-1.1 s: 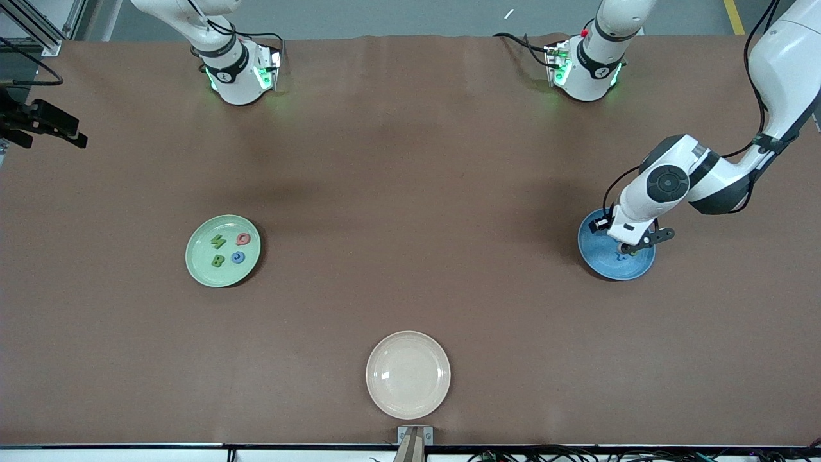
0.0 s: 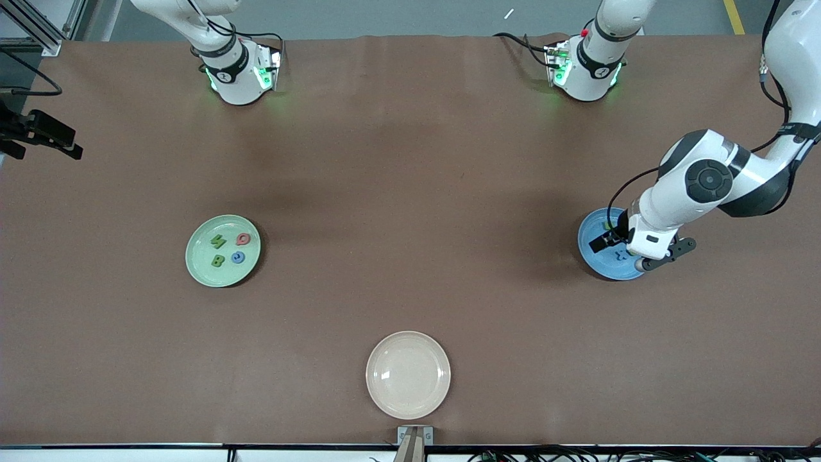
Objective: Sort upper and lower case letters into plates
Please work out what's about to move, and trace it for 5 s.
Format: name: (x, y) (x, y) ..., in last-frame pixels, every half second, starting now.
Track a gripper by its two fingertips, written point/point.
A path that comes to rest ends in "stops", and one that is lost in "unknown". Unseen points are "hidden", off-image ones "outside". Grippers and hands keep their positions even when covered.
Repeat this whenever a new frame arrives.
robot's left gripper: (596, 249)/(626, 234) (599, 252)/(630, 236) (579, 249)/(612, 236) (588, 237)/(624, 229) (599, 219)/(636, 214) (597, 215)/(633, 211) (639, 213)/(679, 210) (711, 175)/(763, 173) (730, 185)/(785, 184) stops

